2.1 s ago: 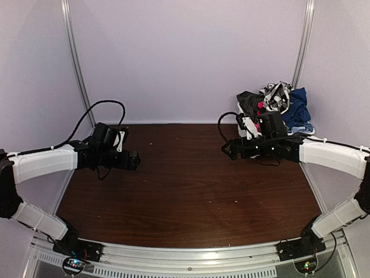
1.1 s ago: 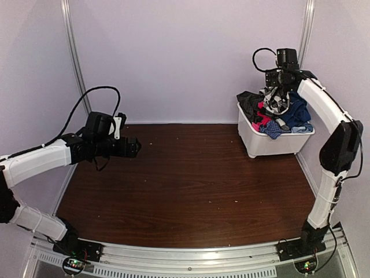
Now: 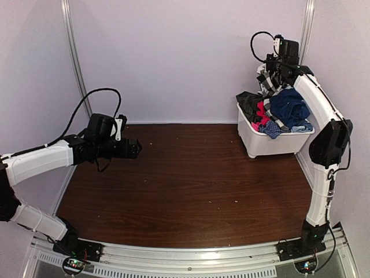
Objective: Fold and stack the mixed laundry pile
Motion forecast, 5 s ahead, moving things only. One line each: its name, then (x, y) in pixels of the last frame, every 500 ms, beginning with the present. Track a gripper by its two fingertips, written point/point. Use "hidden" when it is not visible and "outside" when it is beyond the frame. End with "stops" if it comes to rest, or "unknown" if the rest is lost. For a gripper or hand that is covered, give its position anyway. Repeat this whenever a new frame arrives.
black and white plaid shirt: (271, 90) (273, 74) (261, 64) (243, 56) (217, 66) (182, 110) (171, 156) (173, 167) (173, 167) (173, 167) (171, 145)
navy blue garment: (289, 107) (288, 109) (292, 127) (296, 146) (298, 158) stops
robot's left gripper: (121, 147)/(141, 148) (122, 146)/(142, 146) (122, 146)/(142, 146) (123, 144)/(142, 142) (97, 131)/(115, 122) (73, 132)/(90, 119) (95, 140)/(112, 133) (106, 165)/(125, 161) (106, 175)/(125, 172) (113, 170)/(126, 168) (120, 135)/(120, 135)
robot's right gripper: (273, 59)/(274, 59) (280, 34)/(281, 34) (302, 28)/(302, 29) outside outside (142, 59)/(143, 59) (210, 122)/(225, 123) (195, 155)/(209, 150) (186, 146)/(201, 138) (192, 152)/(196, 150) (199, 110)/(199, 110)

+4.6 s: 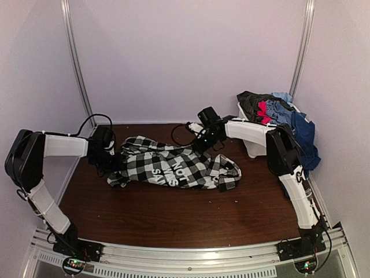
black and white plaid shirt: (173, 167) (171, 140) (173, 141) (177, 159) (177, 159) (177, 159) (177, 159) (177, 159) (177, 161) (179, 166) (180, 172)
robot's left gripper: (116, 170)/(124, 168) (118, 125)/(118, 124) (96, 156)/(112, 152) (117, 143)/(132, 139) (119, 147)/(135, 143) (118, 147)/(134, 144) (117, 148)/(134, 145) (117, 148)/(133, 145) (116, 148)/(132, 144) (110, 146)/(126, 141) (109, 158)/(124, 153)
robot's right gripper: (196, 149)/(196, 149) (201, 95)/(201, 95) (213, 157)/(214, 156) (208, 149)/(219, 146) (194, 134)/(207, 133) (201, 142)/(211, 142) (198, 140)/(208, 140) (196, 138)/(205, 137) (199, 143)/(202, 143) (189, 122)/(189, 122) (198, 164)/(204, 161)

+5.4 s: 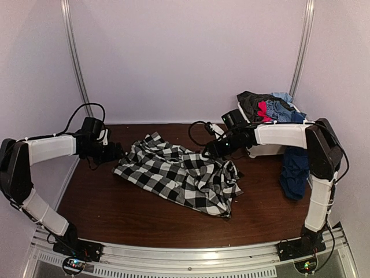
black and white plaid shirt: (182, 175) (179, 179) (177, 183) (178, 189) (180, 190) (182, 189) (187, 189) (191, 189) (188, 195) (181, 204) (179, 206)
robot's left gripper: (110, 160)/(125, 155) (110, 160)/(125, 155) (108, 154)/(124, 149) (109, 152)/(124, 147) (113, 154)/(129, 152) (118, 171)/(118, 171) (101, 176)/(116, 172) (135, 135)/(150, 132) (139, 154)/(142, 153) (113, 155)/(125, 152) (125, 161)/(134, 160)
robot's right gripper: (202, 156)/(210, 154) (199, 154)/(202, 154) (170, 164)/(170, 164) (183, 240)/(179, 223) (190, 187)/(201, 182) (201, 187)/(214, 183) (212, 179)/(224, 175) (208, 148)/(223, 145) (202, 168)/(211, 165) (195, 189)/(205, 183) (199, 180)/(210, 174)

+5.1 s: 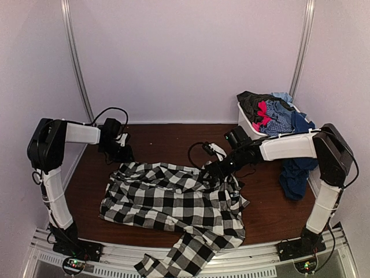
black and white plaid shirt: (179, 206) (178, 202) (175, 186) (175, 183) (175, 181) (180, 189) (186, 193) stops
robot's left gripper: (128, 161)/(134, 161) (134, 143)/(134, 143) (130, 75)/(130, 75) (140, 69)/(140, 69) (138, 62)/(138, 62) (145, 87)/(145, 88) (132, 145)/(143, 150) (116, 164)/(125, 158) (120, 175)/(127, 168) (125, 169)/(130, 163) (127, 167)/(132, 161)
robot's right gripper: (201, 179)/(212, 173) (205, 174)/(216, 167) (203, 164)/(215, 153) (208, 149)/(218, 136) (206, 151)/(208, 146) (209, 133)/(210, 133) (212, 124)/(212, 124) (213, 128)/(213, 128) stops

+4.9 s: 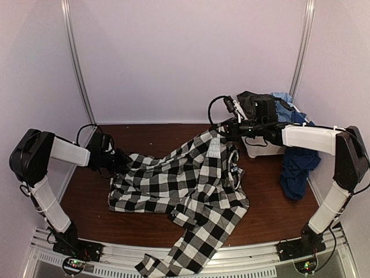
black and white plaid shirt: (187, 192) (187, 190) (172, 116) (172, 103) (178, 114) (169, 168) (179, 200) (179, 199) (178, 197) (176, 191) (176, 189)
robot's left gripper: (127, 165)/(132, 160) (131, 158)/(131, 158) (92, 52)/(92, 52) (55, 25)/(55, 25) (20, 9)/(20, 9) (91, 115)/(91, 115) (102, 151)/(113, 143) (115, 169)/(128, 164) (119, 163)/(131, 160) (112, 160)/(125, 155) (108, 157)/(122, 152)
robot's right gripper: (213, 129)/(213, 128) (214, 128)/(214, 128) (234, 66)/(235, 66) (237, 29)/(237, 29) outside (231, 100)/(231, 100) (214, 140)/(230, 138) (213, 161)/(225, 160) (216, 182)/(226, 182) (208, 190)/(215, 190) (204, 190)/(211, 190)

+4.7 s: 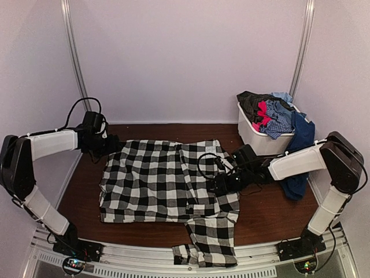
black and white plaid shirt: (176, 189) (176, 188) (178, 180) (177, 183) (177, 184) (176, 182) (177, 174) (177, 170) stops
robot's left gripper: (108, 152)/(122, 148) (108, 157)/(122, 153) (110, 161)/(123, 156) (112, 163)/(126, 159) (113, 165)/(127, 160) (115, 175)/(127, 172) (116, 155)/(126, 151) (102, 172)/(113, 168) (99, 179)/(110, 174) (104, 181)/(112, 177) (104, 172)/(104, 172)
robot's right gripper: (207, 191)/(215, 191) (205, 186)/(206, 186) (205, 96)/(205, 96) (204, 102)/(205, 102) (200, 106)/(214, 108) (201, 164)/(213, 163) (202, 148)/(213, 149) (207, 171)/(218, 171) (214, 197)/(226, 200) (211, 200)/(222, 204) (214, 200)/(217, 201)

